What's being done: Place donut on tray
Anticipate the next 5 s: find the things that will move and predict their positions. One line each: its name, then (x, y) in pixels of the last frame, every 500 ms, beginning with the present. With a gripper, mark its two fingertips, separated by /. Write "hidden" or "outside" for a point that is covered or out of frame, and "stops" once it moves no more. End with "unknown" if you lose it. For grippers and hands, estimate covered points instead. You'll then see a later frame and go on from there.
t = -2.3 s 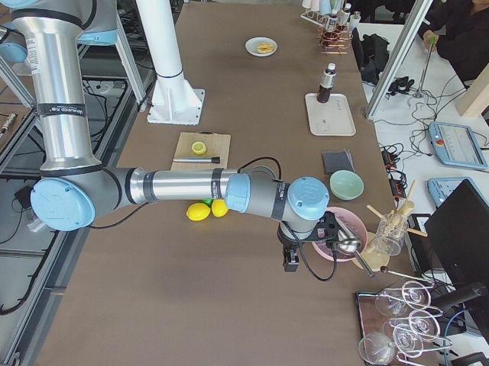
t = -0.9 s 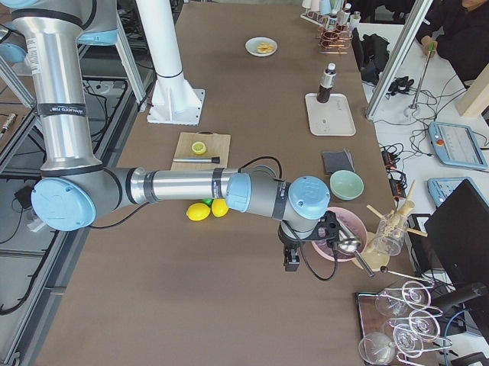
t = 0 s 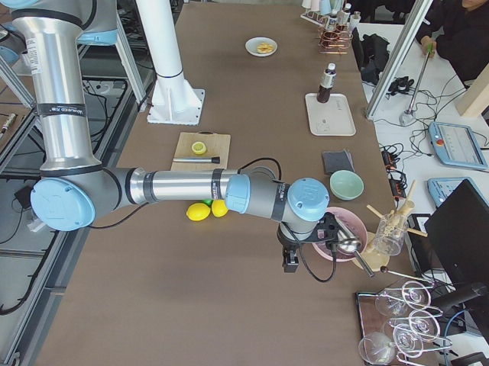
white plate: (261, 47) (261, 47) (261, 47) (261, 47) (261, 47) (261, 47) (261, 47) (262, 47) (262, 47) (267, 44) (276, 37)
yellow glazed donut: (265, 48) (265, 48) (265, 48) (265, 48) (265, 48) (265, 48) (265, 48) (265, 48) (266, 49) (271, 45) (280, 39)
robot's left gripper: outside outside (278, 4)/(276, 9) (272, 20)/(270, 26) (270, 28)/(268, 34) (268, 34)/(266, 39) (268, 37)/(265, 42) (267, 41)/(266, 42) (265, 43)/(265, 43) (268, 34)/(268, 35) (273, 28)/(273, 28)

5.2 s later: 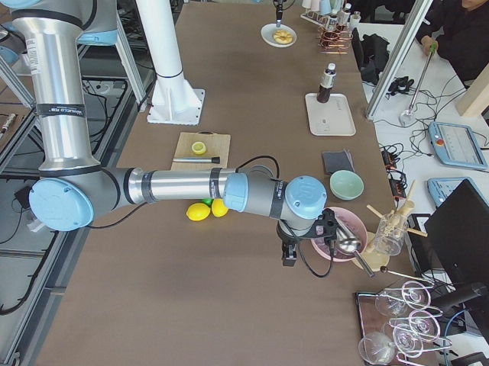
white plate: (279, 35) (282, 57) (280, 64) (277, 70) (274, 76) (273, 81) (272, 85) (269, 87) stops
yellow glazed donut: (283, 37) (288, 58) (285, 65) (282, 72) (279, 78) (279, 83) (278, 87) (275, 89) stops
robot's left gripper: (277, 29)/(277, 29) (279, 49)/(279, 49) (272, 66)/(272, 66) (270, 68)/(270, 69) (268, 69)/(268, 69) (264, 73)/(265, 73) (263, 75)/(264, 75) (261, 76)/(262, 76) stops
robot's right gripper: (285, 228)/(286, 257) (288, 219)/(289, 247) (292, 198)/(293, 224) (291, 158)/(290, 181) (292, 131)/(291, 152) (284, 98)/(280, 116) (272, 88)/(268, 105) (268, 91)/(264, 107) (265, 97)/(264, 102) stops

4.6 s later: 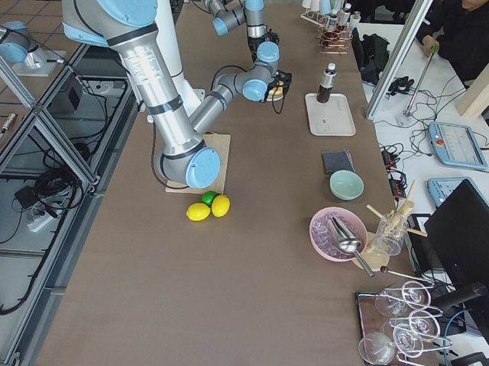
white plate: (267, 88) (270, 89) (273, 91) (290, 91) (308, 92) (326, 93) (332, 105) (333, 113) (330, 114) stops
yellow glazed donut: (273, 91) (276, 92) (279, 93) (296, 93) (314, 94) (333, 95) (338, 107) (340, 115) (337, 116) stops
robot's left gripper: (258, 78)/(259, 78) (258, 74)/(262, 78) (261, 67)/(267, 71) (276, 47)/(283, 49) (279, 40)/(283, 44) (285, 24)/(287, 30) (286, 10)/(286, 16) (286, 3)/(285, 9) outside/(285, 6) outside outside
robot's right gripper: (265, 100)/(265, 101) (267, 100)/(267, 101) (268, 104)/(267, 105) (272, 105)/(272, 106) (289, 103)/(289, 103) (313, 105)/(313, 105) (323, 119)/(323, 119) (320, 123)/(319, 123) (320, 121)/(318, 124) (335, 124)/(325, 137) (327, 160)/(320, 177)

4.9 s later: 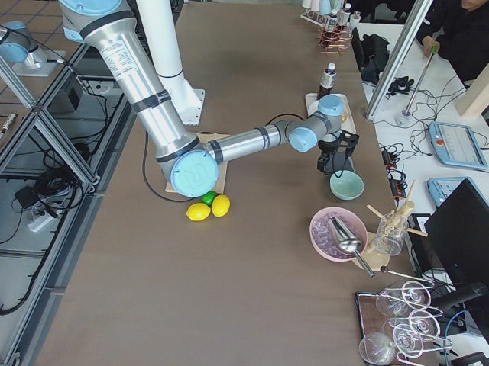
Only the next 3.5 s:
robot's right gripper: (330, 155)/(323, 171) (304, 162)/(296, 182) (270, 206)/(270, 230) (252, 245)/(255, 273) (247, 248)/(246, 276) (253, 243)/(251, 272) (258, 240)/(256, 269) (258, 241)/(257, 269)

